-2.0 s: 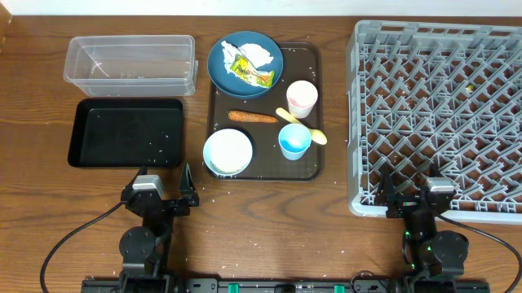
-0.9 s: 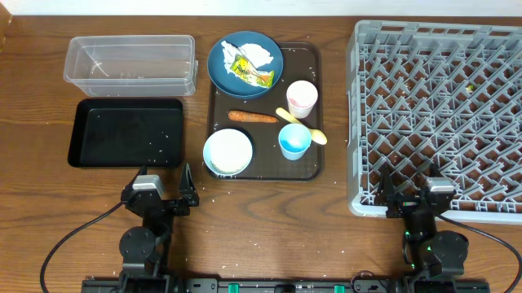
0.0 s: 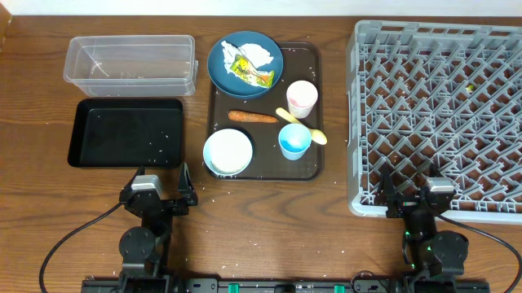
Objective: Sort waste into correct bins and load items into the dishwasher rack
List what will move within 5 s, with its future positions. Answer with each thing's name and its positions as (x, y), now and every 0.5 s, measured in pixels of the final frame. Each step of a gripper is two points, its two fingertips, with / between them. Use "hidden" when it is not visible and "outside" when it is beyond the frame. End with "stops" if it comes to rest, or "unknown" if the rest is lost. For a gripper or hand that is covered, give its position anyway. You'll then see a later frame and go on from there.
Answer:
light blue bowl: (228, 152) (228, 152) (228, 152) (228, 152) (228, 152) (228, 152) (228, 152) (228, 152) (223, 150) (203, 141) (183, 131)
white rice: (228, 153) (228, 153) (228, 153) (228, 153) (228, 153) (228, 153) (228, 153) (228, 153) (224, 151) (205, 142) (185, 133)
robot's left gripper: (144, 167)/(185, 165) (143, 167)/(184, 164) (158, 156)/(200, 164) (166, 152)/(212, 173) (156, 115)/(207, 142) (192, 65)/(233, 76) (211, 102)/(245, 106) (231, 138)/(254, 136) (238, 147)/(252, 146) (246, 150)/(247, 150) (232, 127)/(233, 127)
robot's right gripper: (384, 166)/(429, 165) (384, 166)/(429, 165) (383, 166)/(427, 164) (384, 163)/(436, 152) (397, 147)/(462, 126) (358, 104)/(398, 82) (353, 111)/(388, 93) stops

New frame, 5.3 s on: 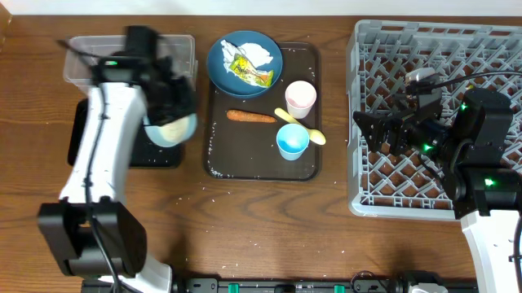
light blue bowl: (170, 125) (161, 118) (151, 111) (147, 110) (139, 110) (136, 113) (140, 118) (150, 116) (186, 121) (223, 141) (228, 147)
white rice: (174, 127) (161, 135) (148, 142) stops
robot's left gripper: (188, 110)/(189, 110) (149, 103)/(149, 103) (142, 97)/(142, 96) (136, 95)/(135, 94) (129, 96)/(128, 95) (123, 98)/(123, 97) (126, 100)/(125, 99) (129, 100)/(128, 99) (201, 101)/(201, 101) (248, 142)/(249, 142) (249, 151)/(252, 151)

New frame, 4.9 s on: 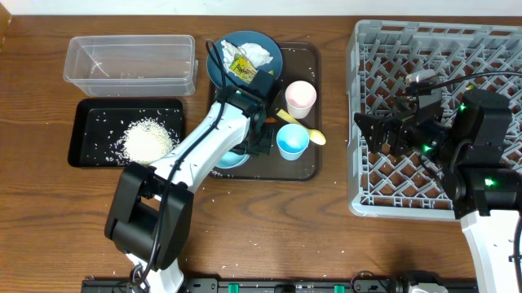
light blue cup: (294, 142) (294, 142) (294, 142) (292, 142) (286, 125) (281, 95) (284, 88) (286, 88) (294, 90) (335, 103) (377, 116)
robot's left gripper: (251, 149)/(253, 149) (248, 150)/(257, 152) (255, 132)/(284, 136) (271, 138)/(285, 141) (274, 131)/(275, 131) (267, 97)/(267, 96) (273, 94)/(273, 94) (278, 98)/(279, 96) (277, 100)/(279, 95) (257, 105)/(267, 101) (229, 106)/(242, 104)
robot's right gripper: (355, 116)/(391, 101) (355, 116)/(391, 102) (355, 115)/(392, 101) (356, 117)/(392, 103) (358, 114)/(394, 102) (322, 101)/(348, 78) (290, 104)/(305, 73) (287, 102)/(294, 80) (296, 95)/(304, 75) (367, 81)/(383, 81) (405, 112)/(430, 118)

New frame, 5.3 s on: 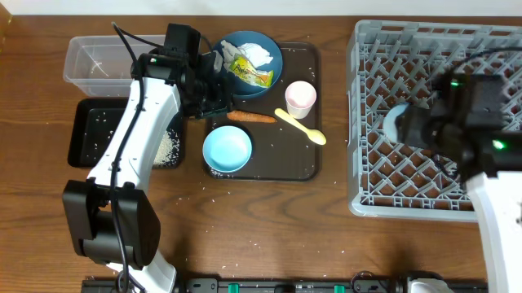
light blue cup: (402, 124) (387, 153) (384, 152) stops
pink cup: (301, 99) (301, 99) (301, 99) (301, 99) (301, 99) (299, 100) (300, 102) (274, 85) (271, 81) (275, 85) (275, 85)
robot's left gripper: (222, 108)/(236, 106) (218, 112)/(232, 110) (222, 110)/(237, 109) (269, 85)/(295, 88) (271, 94)/(293, 95) (280, 98)/(290, 98) (287, 102)/(288, 102) (257, 87)/(258, 87) (260, 88)/(260, 88) (263, 93)/(264, 93) (263, 93)/(264, 93)
robot's right gripper: (396, 122)/(422, 127) (380, 144)/(404, 148) (368, 146)/(409, 152) (379, 118)/(425, 125) (387, 116)/(436, 122) (387, 116)/(436, 121) (386, 109)/(434, 113) (328, 85)/(363, 67) (292, 110)/(314, 73) (277, 101)/(290, 67) (275, 103)/(281, 74)

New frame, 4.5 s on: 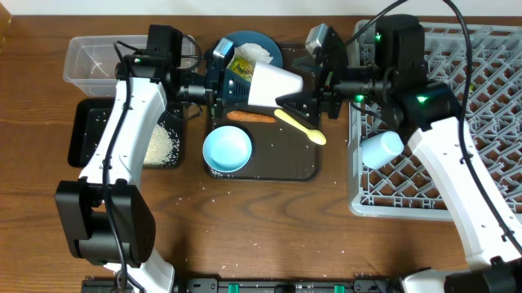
pink cup: (275, 85) (275, 85) (274, 87) (277, 89) (328, 113) (379, 138) (415, 153) (429, 154) (430, 155) (427, 163) (427, 162)
robot's left gripper: (263, 93)/(264, 93) (263, 93)/(264, 93) (263, 94)/(264, 93) (263, 95)/(264, 91) (262, 98)/(264, 92) (234, 108)/(242, 105) (221, 112)/(231, 109) (217, 112)/(227, 109) (216, 112)/(226, 109) (216, 112)/(227, 109) (221, 107)/(232, 105)
robot's right gripper: (277, 101)/(290, 67) (275, 103)/(281, 74) (275, 110)/(281, 81) (275, 107)/(280, 83) (335, 80)/(350, 65) (390, 135)/(415, 140) (409, 165)/(437, 171) (430, 153)/(458, 161) (417, 150)/(443, 157) (406, 143)/(450, 156) (400, 102)/(441, 115)

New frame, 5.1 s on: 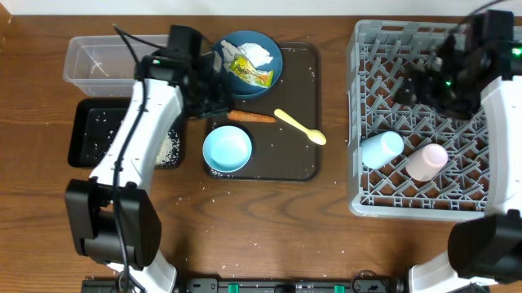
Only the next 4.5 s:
light blue bowl: (228, 149) (228, 149) (228, 149) (229, 149) (257, 137) (323, 106) (389, 75) (423, 62) (409, 76) (395, 90)
robot's left gripper: (225, 108)/(236, 106) (219, 130)/(232, 128) (168, 126)/(180, 118) (150, 128)/(164, 118) (150, 129)/(164, 118) (150, 128)/(164, 117) (150, 126)/(164, 115) (150, 126)/(164, 115) (150, 126)/(164, 115) (161, 119)/(180, 111)
robot's right gripper: (388, 94)/(429, 103) (317, 85)/(357, 81) (250, 122)/(270, 119) (242, 145)/(246, 144) (279, 121)/(279, 121) (441, 27)/(441, 27) (449, 47)/(449, 47) (426, 63)/(433, 61) (383, 78)/(408, 65) (371, 53)/(415, 42)

